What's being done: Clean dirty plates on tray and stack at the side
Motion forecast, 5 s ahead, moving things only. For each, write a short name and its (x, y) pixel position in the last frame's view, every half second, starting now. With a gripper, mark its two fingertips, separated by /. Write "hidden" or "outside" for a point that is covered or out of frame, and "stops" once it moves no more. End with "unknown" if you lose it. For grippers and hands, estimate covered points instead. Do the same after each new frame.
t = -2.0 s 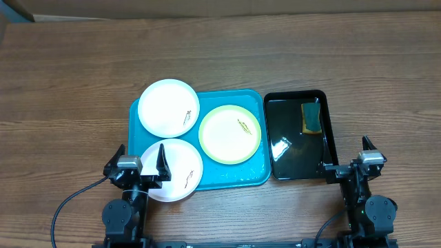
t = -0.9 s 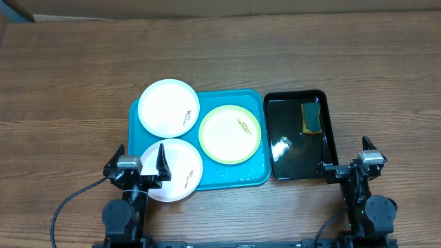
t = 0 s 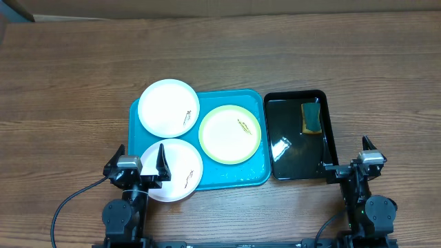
robot's left gripper: (124, 146)/(160, 145) (124, 146)/(160, 145) (124, 146)/(160, 145) (124, 146)/(160, 145) (124, 146)/(160, 145) (124, 146)/(160, 145) (124, 146)/(160, 145) (124, 146)/(160, 145) (124, 145)/(160, 144) (118, 128)/(159, 135) (162, 86)/(191, 85)
robot's right gripper: (323, 140)/(362, 137) (323, 140)/(362, 137) (326, 138)/(365, 135) (320, 141)/(356, 137) (331, 138)/(369, 136) (310, 120)/(344, 119) (312, 130)/(318, 130) (293, 133)/(304, 133) (273, 138)/(289, 136) (269, 136)/(293, 135) (264, 131)/(297, 128)

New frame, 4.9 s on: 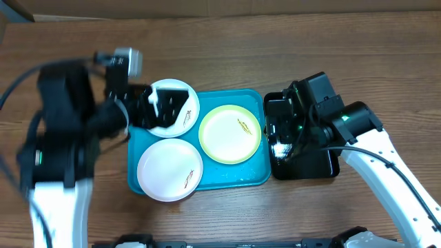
robot's left gripper: (153, 90)/(186, 93) (187, 114)/(192, 112) (194, 136)/(211, 133) (198, 139)/(211, 137) (197, 142)/(207, 140) (197, 144)/(206, 142) (198, 149)/(205, 147) (203, 145)/(204, 145) stops
robot's right gripper: (264, 133)/(296, 131) (270, 125)/(305, 123) (294, 116)/(327, 123) (293, 117)/(325, 124) (292, 118)/(323, 125) (289, 114)/(321, 121) (288, 110)/(318, 116) (289, 110)/(316, 115) (296, 107)/(322, 111) (300, 107)/(322, 110) (304, 111)/(321, 114)

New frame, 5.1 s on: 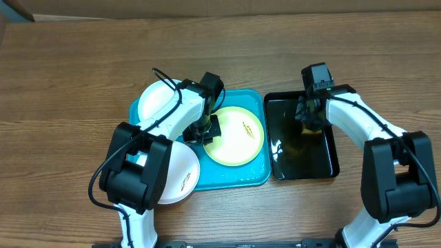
green and yellow sponge: (311, 118) (304, 123) stops
robot's right gripper: (305, 114)/(317, 117) (298, 119)/(310, 121) (298, 111)/(318, 114) (297, 109)/(317, 112) (297, 111)/(316, 114) (302, 112)/(302, 112) (295, 119)/(314, 122) (299, 130)/(300, 130) (290, 116)/(310, 119) (298, 110)/(301, 110) (289, 118)/(309, 121)

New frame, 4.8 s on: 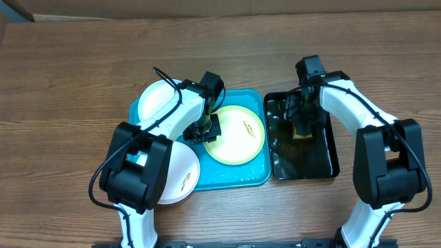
green and yellow sponge: (302, 125) (305, 122) (307, 121) (303, 129) (302, 131) (302, 135) (301, 135) (283, 125) (260, 122) (251, 129) (249, 130)
robot's right gripper: (290, 116)/(310, 119) (299, 122)/(300, 122) (304, 114)/(304, 114) (300, 120)/(300, 120) (299, 125)/(299, 125) (297, 125)/(297, 125) (297, 131)/(297, 131) (284, 112)/(284, 112) (247, 119)/(248, 119) (247, 123)/(247, 123) (241, 132)/(259, 124)

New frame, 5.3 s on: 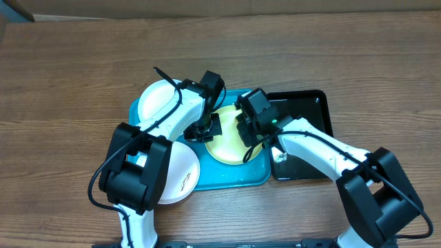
green and yellow sponge: (248, 129) (247, 128) (247, 128) (247, 128) (247, 128) (246, 130) (243, 126) (242, 118) (243, 122) (237, 132) (240, 141)
robot's right gripper: (245, 131)/(254, 127) (246, 129)/(257, 123) (251, 127)/(252, 127) (251, 125)/(252, 125) (252, 126)/(252, 126) (252, 131)/(252, 131) (241, 132)/(241, 132) (248, 116)/(248, 116) (248, 120)/(248, 120) (238, 134)/(238, 134) (242, 146)/(242, 146)

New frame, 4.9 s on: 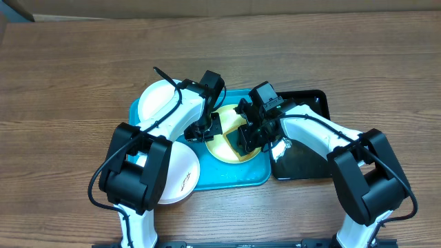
yellow-green plate: (235, 134) (235, 134) (235, 134) (235, 134) (234, 133) (233, 130) (229, 111) (242, 90) (264, 86) (287, 87) (284, 94)
green and yellow sponge: (239, 143) (246, 135) (249, 121) (290, 115) (310, 115) (307, 120) (306, 121) (306, 121) hidden hidden (306, 121)
robot's left gripper: (206, 141)/(206, 141) (206, 141)/(206, 141) (206, 141)/(206, 141) (205, 141)/(207, 140) (203, 142)/(208, 141) (205, 139)/(205, 139) (199, 114)/(199, 114) (209, 89)/(209, 89) (246, 81)/(246, 81) (269, 75)/(269, 75) (265, 83)/(265, 83)
robot's right gripper: (240, 146)/(240, 146) (249, 135)/(249, 135) (252, 119)/(252, 119) (287, 110)/(287, 110) (306, 116)/(312, 117) (302, 111)/(319, 112) (300, 102)/(322, 104) (310, 83)/(337, 93) (342, 74)/(367, 95) stops

